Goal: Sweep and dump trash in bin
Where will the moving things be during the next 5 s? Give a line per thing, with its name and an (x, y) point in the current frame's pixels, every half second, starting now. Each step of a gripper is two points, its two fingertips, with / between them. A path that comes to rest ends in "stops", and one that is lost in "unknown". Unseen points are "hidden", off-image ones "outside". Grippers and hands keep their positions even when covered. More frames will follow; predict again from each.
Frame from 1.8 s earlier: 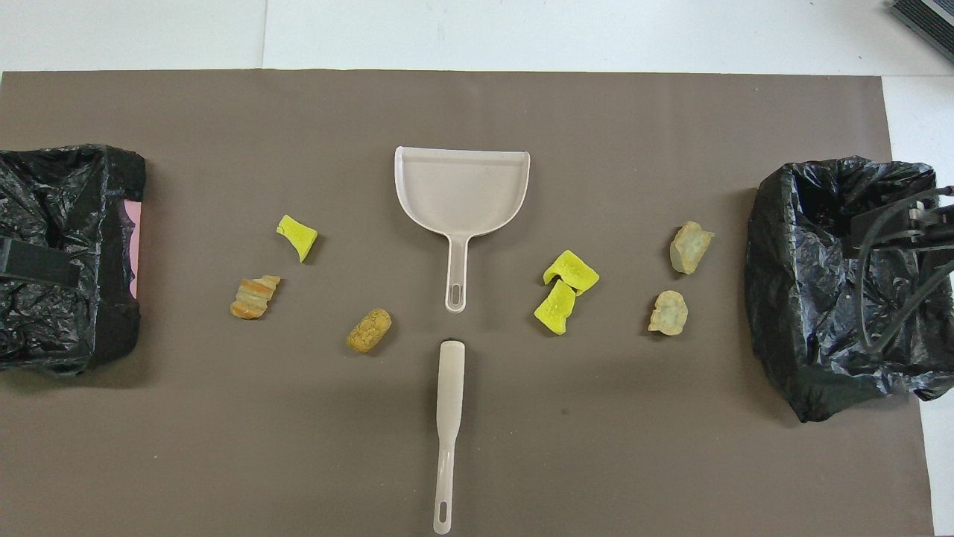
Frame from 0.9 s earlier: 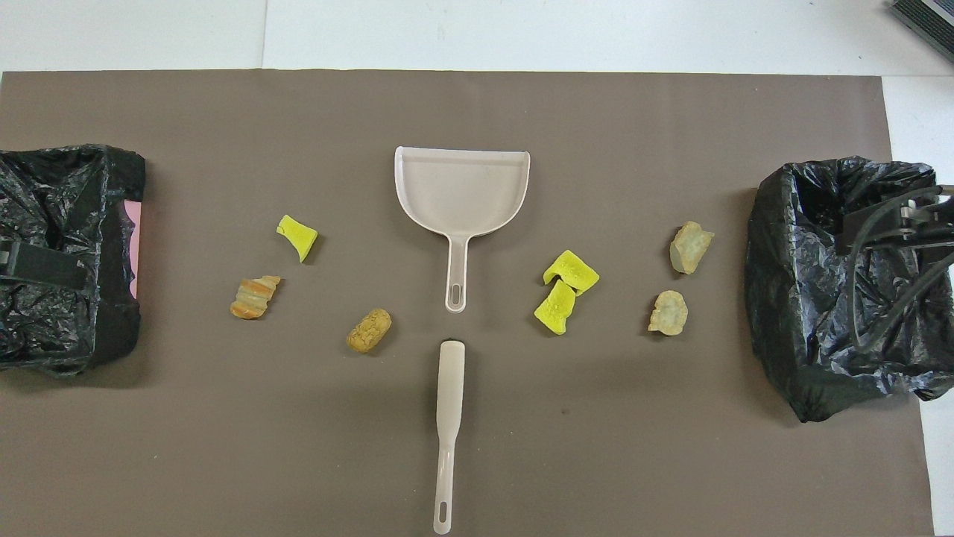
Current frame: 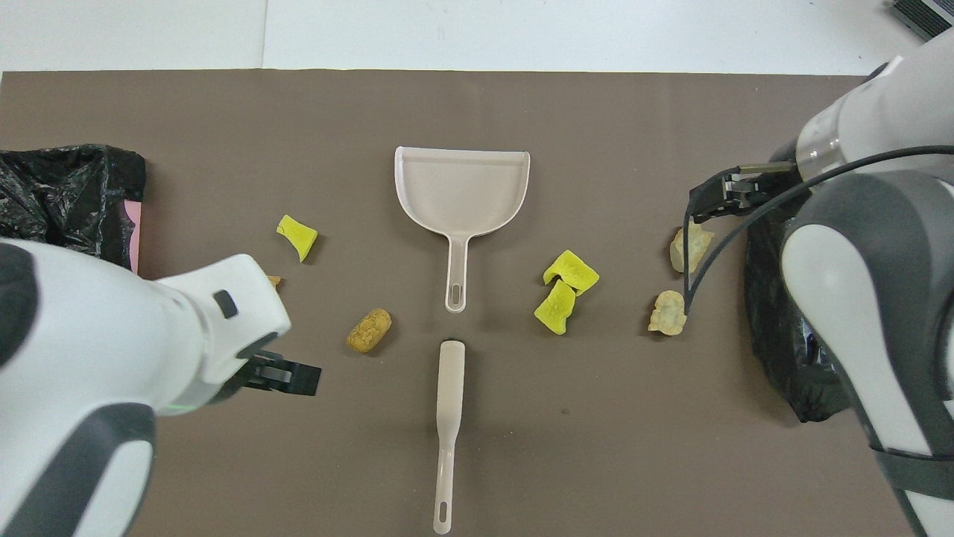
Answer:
beige dustpan: (461, 200) (461, 200) (461, 200) (461, 200) (461, 200) (470, 194) (493, 172) (497, 180) (487, 225) (493, 282) (491, 306)
beige hand brush: (449, 427) (449, 427) (449, 427) (449, 427) (449, 427) (436, 423) (368, 389) (266, 327) (199, 312) (204, 315) (253, 317)
striped pastry piece: (255, 297) (255, 297) (255, 297) (255, 297) (255, 297) (255, 297) (255, 297) hidden (255, 297) (255, 297) (291, 296)
robot's left gripper: (299, 374)/(221, 357) (397, 440)/(330, 425) (456, 469)/(396, 460) (466, 481)/(411, 473) (449, 479)/(428, 476) (442, 481)/(426, 479) (376, 449)/(358, 449) (272, 381)/(255, 382) (187, 364)/(169, 364) (200, 367)/(183, 366) (241, 368)/(225, 366)
robot's right gripper: (769, 212)/(695, 214) (642, 219)/(578, 218) (553, 238)/(495, 232) (497, 259)/(443, 249) (475, 270)/(436, 265) (470, 264)/(452, 262) (499, 240)/(480, 238) (545, 243)/(526, 249) (556, 259)/(545, 274) (576, 289)/(572, 307) (573, 303)/(571, 322)

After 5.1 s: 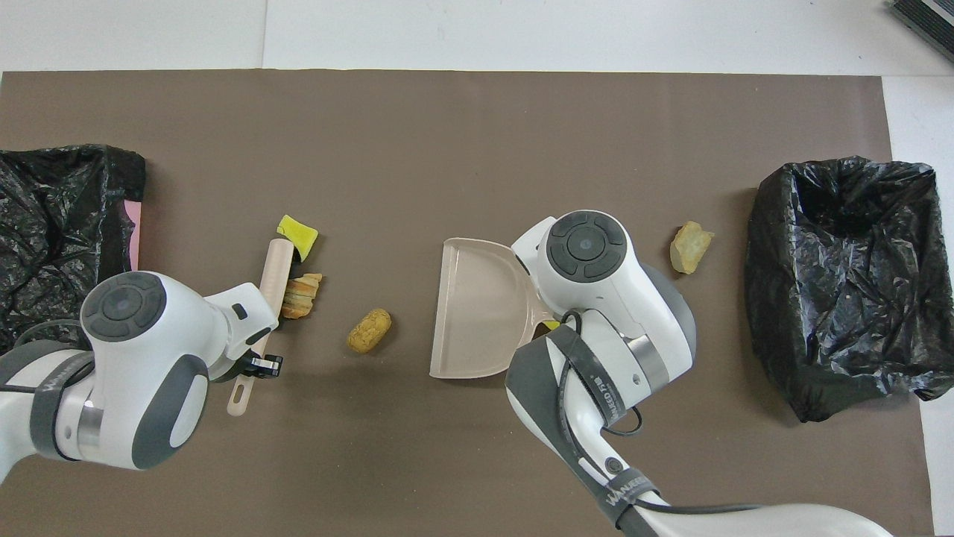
beige hand brush: (264, 318) (336, 334) (385, 348) (411, 342) (347, 289) (258, 248) (291, 276) (373, 319) (407, 335) (398, 324) (380, 345)
yellow sponge wedge: (298, 236) (322, 231) (322, 231) (322, 231) (322, 231) (323, 232) (339, 237) (418, 272) (492, 319) (497, 322) (500, 314)
striped pastry piece: (300, 295) (369, 310) (424, 322) (459, 329) (458, 328) (458, 328) (458, 328) (458, 328) (459, 328) (460, 328) (463, 317)
golden brown nugget: (370, 330) (382, 337) (425, 353) (452, 364) (453, 364) (453, 364) (453, 364) (453, 364) (450, 362) (450, 361) (451, 351)
robot's left gripper: (256, 369)/(241, 366) (331, 385)/(316, 383) (389, 412)/(374, 410) (428, 395)/(413, 394) (350, 339)/(334, 339) (248, 298)/(232, 295) (274, 325)/(259, 320) (359, 366)/(345, 362) (408, 390)/(393, 388) (404, 375)/(388, 374) (386, 394)/(370, 395)

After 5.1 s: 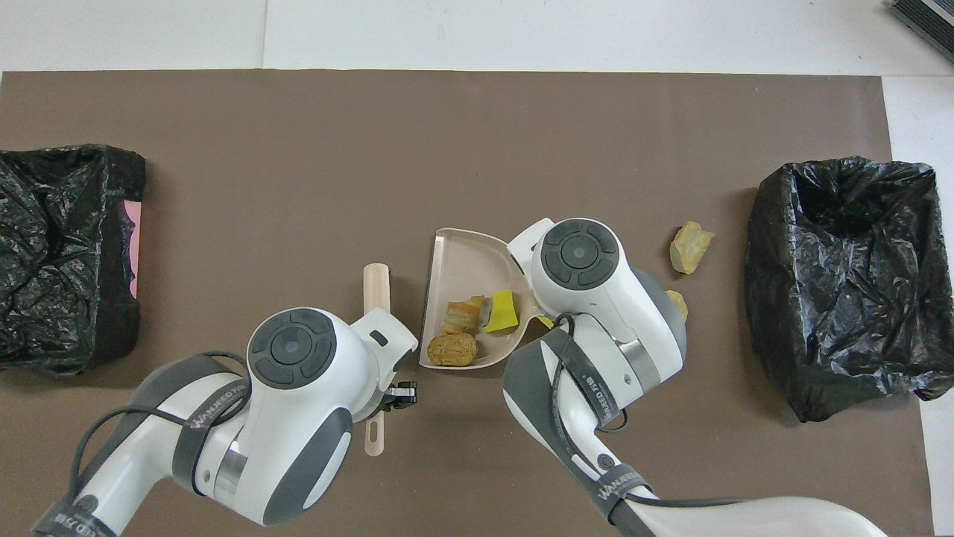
beige dustpan: (481, 300) (531, 273) (637, 259) (742, 267) (853, 282) (914, 280) (937, 283) (947, 289) stops
beige hand brush: (376, 351) (399, 396) (435, 438) (438, 446) stops
yellow sponge wedge: (501, 312) (552, 283) (657, 268) (762, 273) (876, 286) (939, 284) (950, 289) (949, 298) (943, 293) (941, 286) (914, 291)
striped pastry piece: (464, 315) (513, 289) (616, 275) (719, 284) (827, 300) (892, 298) (909, 300) (869, 300) stops
golden brown nugget: (452, 349) (503, 325) (614, 313) (723, 325) (836, 344) (907, 343) (905, 344) (871, 337) stops
robot's left gripper: (385, 401)/(369, 402) (411, 450)/(394, 452) (451, 501)/(435, 502) (454, 502)/(431, 505) (461, 443)/(402, 445) (389, 304)/(326, 300) (225, 250)/(149, 236) (123, 264)/(33, 247) (117, 273)/(28, 258) (88, 271)/outside (87, 271)/outside
robot's right gripper: (563, 300)/(561, 318) (621, 270)/(619, 289) (731, 246)/(732, 266) (835, 244)/(839, 265) outside outside outside outside outside outside outside

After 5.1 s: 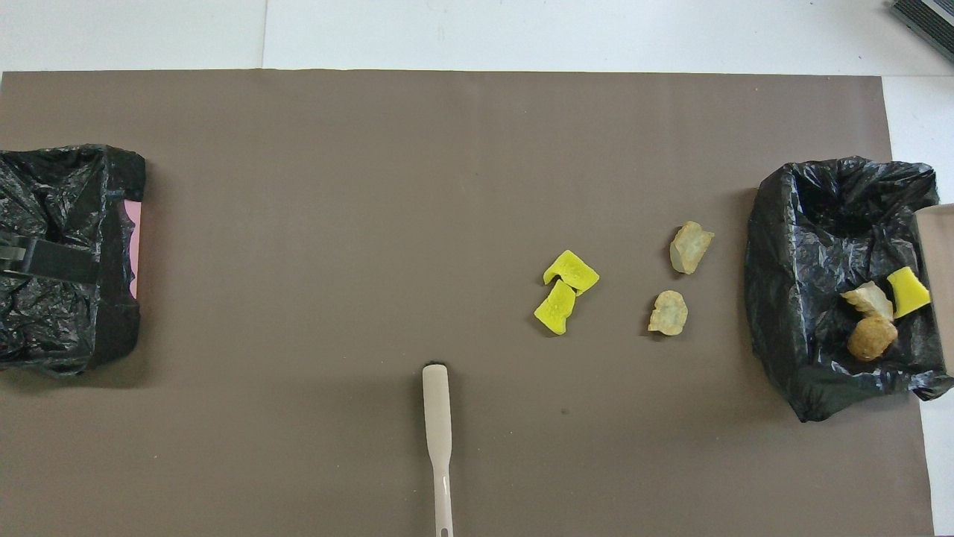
beige dustpan: (952, 289) (871, 285) (732, 275) (623, 255) (560, 236) (512, 229) (467, 221) (458, 219) stops
robot's left gripper: (87, 271)/outside (85, 271)/outside (85, 271)/outside (84, 271)/outside (84, 271)/outside (84, 271)/outside (84, 275)/outside (84, 275)/outside (138, 263)/(50, 247) (328, 269)/(255, 256) (439, 285)/(376, 278)
robot's right gripper: outside outside (838, 272)/(837, 294) (706, 284)/(698, 302) (620, 292)/(606, 304) (547, 299)/(528, 304) (474, 292)/(456, 291) (479, 284)/(432, 285) (495, 344)/(433, 350) (493, 441)/(432, 450) (480, 468)/(427, 476)

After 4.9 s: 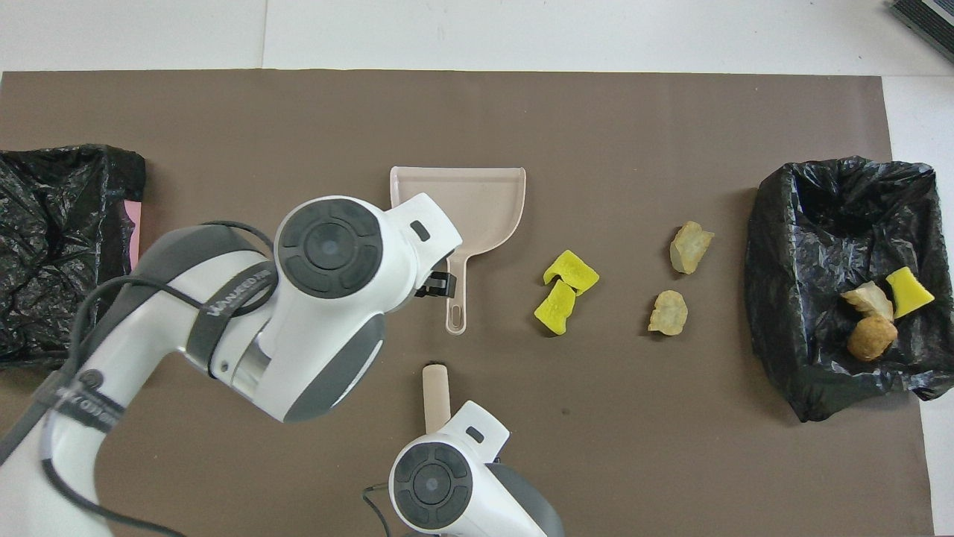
beige dustpan: (458, 219) (458, 219) (458, 219) (459, 218) (446, 206) (426, 207) (421, 250) (441, 288) (453, 306) (455, 314) (455, 315)
beige hand brush: (438, 446) (438, 446) (441, 447) (457, 441) (521, 411) (619, 363) (729, 302) (727, 281) (653, 297) (569, 324) (509, 340)
notched yellow sponge piece: (572, 270) (572, 270) (572, 270) (572, 270) (572, 270) (572, 270) (572, 270) (571, 270) (565, 271) (515, 276) (451, 280)
yellow sponge piece: (556, 307) (556, 307) (556, 307) (556, 307) (556, 307) (556, 307) (556, 307) (555, 307) (553, 307) (511, 322) (447, 335)
pale food chunk: (690, 248) (690, 248) (690, 248) (690, 248) (690, 248) (690, 248) (690, 248) (679, 251) (623, 267) (542, 295) (473, 317)
robot's left gripper: (430, 285)/(366, 277) (471, 291)/(414, 288) (481, 300)/(426, 297) (464, 299)/(441, 298) (449, 290)/(430, 288) (376, 286)/(359, 275) (331, 293)/(323, 274) (348, 315)/(343, 296) (361, 336)/(358, 316) stops
robot's right gripper: (480, 468)/(425, 475) (467, 483)/(429, 487) (457, 492)/(442, 494) (470, 490)/(455, 491) (517, 469)/(500, 469) (631, 410)/(614, 410) (753, 339)/(735, 340) (743, 311)/(727, 313) (676, 322)/(661, 326) (591, 356)/(577, 360) (522, 382)/(508, 386)

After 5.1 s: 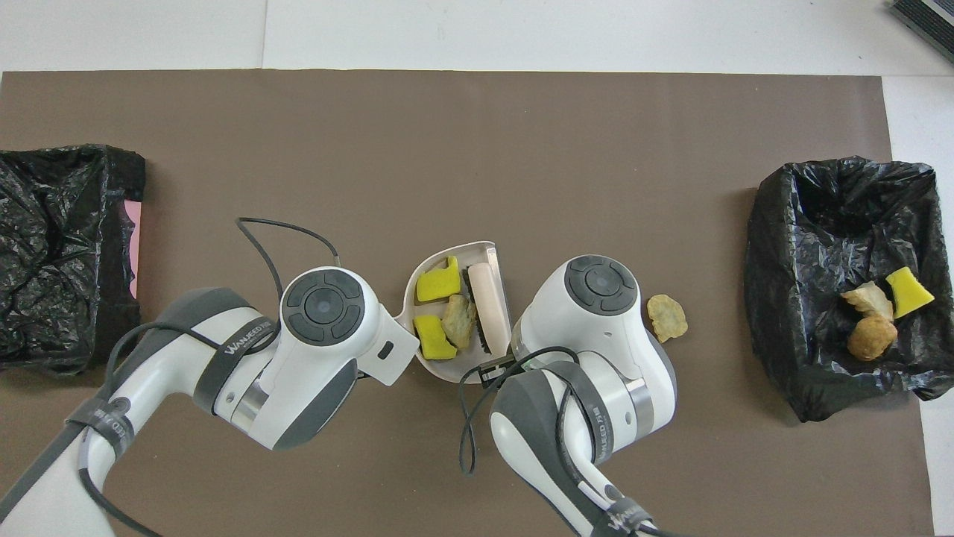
beige dustpan: (455, 315) (455, 315) (455, 315) (455, 315) (455, 315) (455, 315) (454, 316) (453, 317) (446, 317) (415, 306) (364, 294)
beige hand brush: (498, 343) (576, 319) (682, 320) (717, 355) (683, 368) (602, 363) (538, 363) (522, 362) (554, 352) (551, 355) (541, 361)
notched yellow sponge piece: (438, 280) (440, 280) (440, 280) (440, 281) (439, 282) (438, 283) (436, 284) (434, 285) (430, 282) (401, 268) (353, 254)
yellow sponge piece: (434, 337) (434, 337) (434, 337) (434, 339) (434, 340) (434, 341) (433, 344) (430, 347) (420, 341) (387, 327) (334, 315)
pale food chunk: (459, 321) (462, 319) (462, 319) (462, 320) (462, 321) (462, 322) (459, 323) (454, 325) (445, 322) (414, 311) (365, 300)
pale yellow nugget: (666, 318) hidden (666, 318) (666, 318) (646, 315) (572, 306) (508, 307) (481, 312) (480, 313) (449, 303) (404, 292)
robot's left gripper: (359, 341)/(356, 321) (359, 340)/(357, 321) (360, 341)/(357, 322) (359, 342)/(357, 322) (359, 343)/(356, 323) (359, 343)/(356, 324) (358, 344)/(355, 325) (358, 344)/(355, 325) (353, 339)/(351, 319) (316, 318)/(316, 298) (216, 298)/(217, 277)
robot's right gripper: (518, 381)/(505, 385) (602, 352)/(588, 354) (695, 356)/(679, 357) (734, 404)/(718, 403) (698, 404)/(683, 404) (612, 395)/(598, 395) (536, 408)/(521, 409) (525, 404)/(511, 404) (573, 386)/(558, 388) (567, 390)/(553, 392) (546, 406)/(532, 409)

